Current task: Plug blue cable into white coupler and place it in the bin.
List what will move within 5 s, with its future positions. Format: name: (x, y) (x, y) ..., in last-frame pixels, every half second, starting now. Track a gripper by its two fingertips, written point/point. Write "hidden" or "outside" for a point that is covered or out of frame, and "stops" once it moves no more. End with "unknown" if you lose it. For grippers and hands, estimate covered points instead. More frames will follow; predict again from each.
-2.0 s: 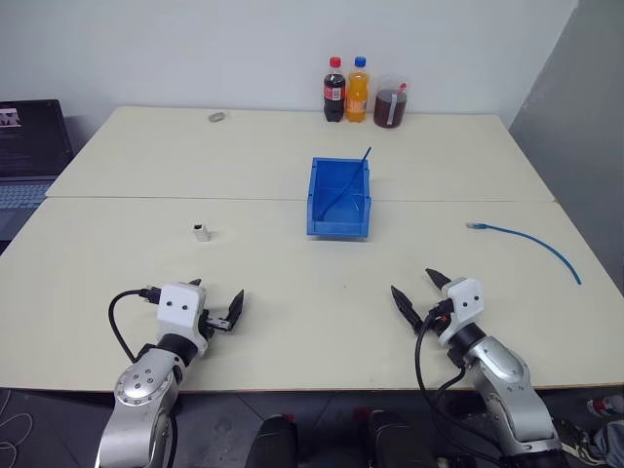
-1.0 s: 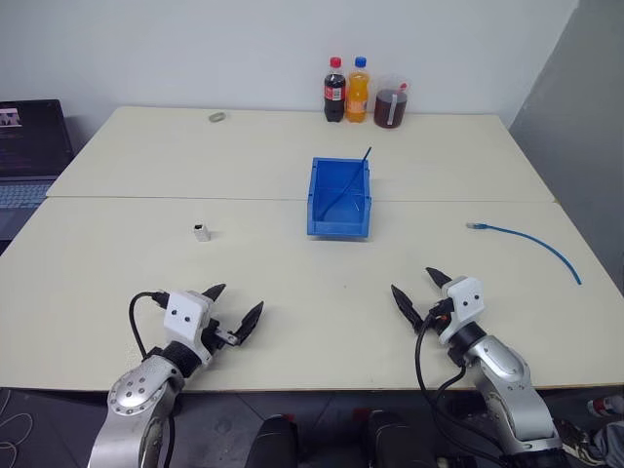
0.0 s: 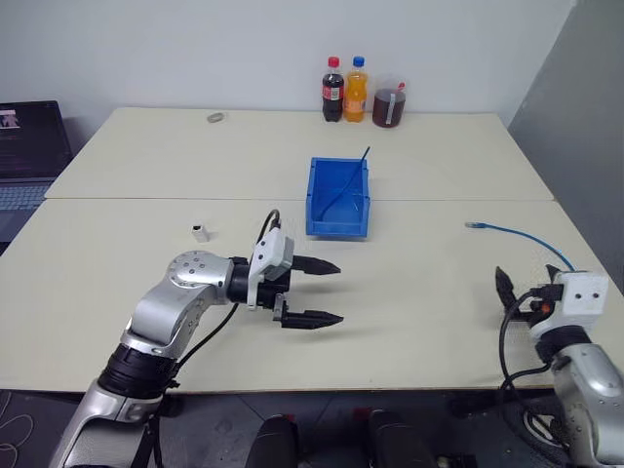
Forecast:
blue ethernet cable: (527, 237) (527, 237) (521, 236) (514, 236) (442, 260) (371, 283) (336, 288) (345, 287) (350, 287) stops
left gripper: (341, 270)/(344, 319) (350, 273)/(355, 321) (349, 274)/(354, 322) (347, 274)/(352, 322) (308, 293)/(314, 339) (268, 313)/(275, 357) (240, 324)/(249, 367) (243, 318)/(253, 359) (253, 309)/(265, 349) (279, 300)/(293, 336) (299, 302)/(310, 326)
right gripper: (497, 266)/(546, 264) (562, 260)/(603, 254) (560, 267)/(582, 261) (556, 274)/(560, 270) (491, 283)/(494, 278) (426, 291)/(428, 287) (391, 291)/(393, 284) (398, 302)/(405, 286) (402, 320)/(414, 291) (393, 335)/(403, 297) (386, 342)/(396, 298)

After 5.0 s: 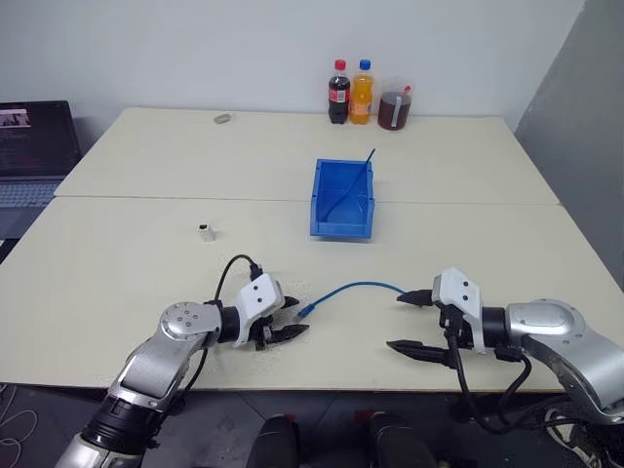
blue ethernet cable: (350, 287) (356, 304) (388, 248) (412, 235) (420, 231) (420, 232) (417, 234) (412, 234) (416, 230) stops
left gripper: (299, 302)/(310, 326) (301, 311)/(304, 317) (321, 274)/(325, 280) (331, 265)/(334, 271) (334, 261)/(337, 268) (334, 261)/(338, 269) (322, 268)/(331, 284) (287, 279)/(307, 309) (220, 254)/(255, 268) (183, 238)/(226, 242) (187, 226)/(224, 231)
right gripper: (386, 342)/(396, 298) (381, 336)/(393, 293) (365, 328)/(381, 288) (343, 284)/(362, 260) (332, 265)/(346, 252) (332, 263)/(338, 255) (329, 263)/(335, 258) (325, 267)/(330, 262) (330, 262)/(335, 257) stops

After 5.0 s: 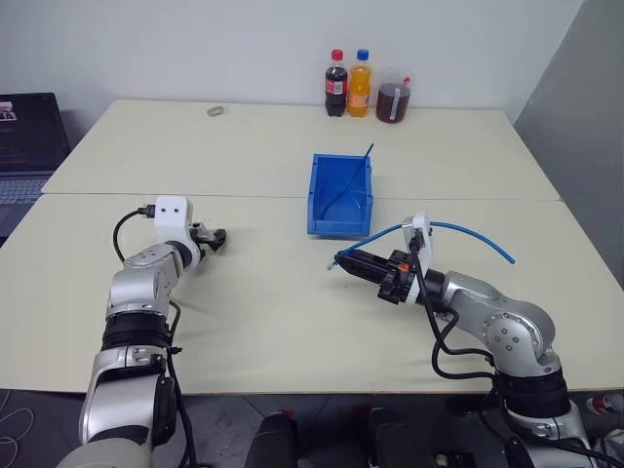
blue ethernet cable: (418, 227) (419, 227) (434, 231) (431, 246) (381, 243) (369, 247) (355, 246) (345, 241) (340, 242) (346, 248) (420, 175)
small white coupler: (201, 233) (202, 231) (234, 248) (298, 293) (302, 294) (300, 294) (297, 295) (295, 296) (292, 297) (295, 305) (330, 224)
left gripper: (187, 226)/(224, 231) (194, 228)/(214, 230) (234, 243)/(251, 248) (313, 293)/(316, 306) (317, 295)/(320, 307) (316, 296)/(319, 308) (313, 297)/(315, 309) (311, 298)/(313, 310) (308, 298)/(311, 312) (293, 299)/(297, 335) (267, 244)/(288, 279)
right gripper: (333, 259)/(338, 254) (335, 259)/(339, 254) (345, 264)/(349, 257) (342, 285)/(346, 278) (305, 284)/(309, 277) (300, 287)/(304, 281) (295, 292)/(299, 285) (292, 296)/(296, 289) (290, 297)/(293, 291) (292, 297)/(294, 290) (332, 214)/(336, 208)

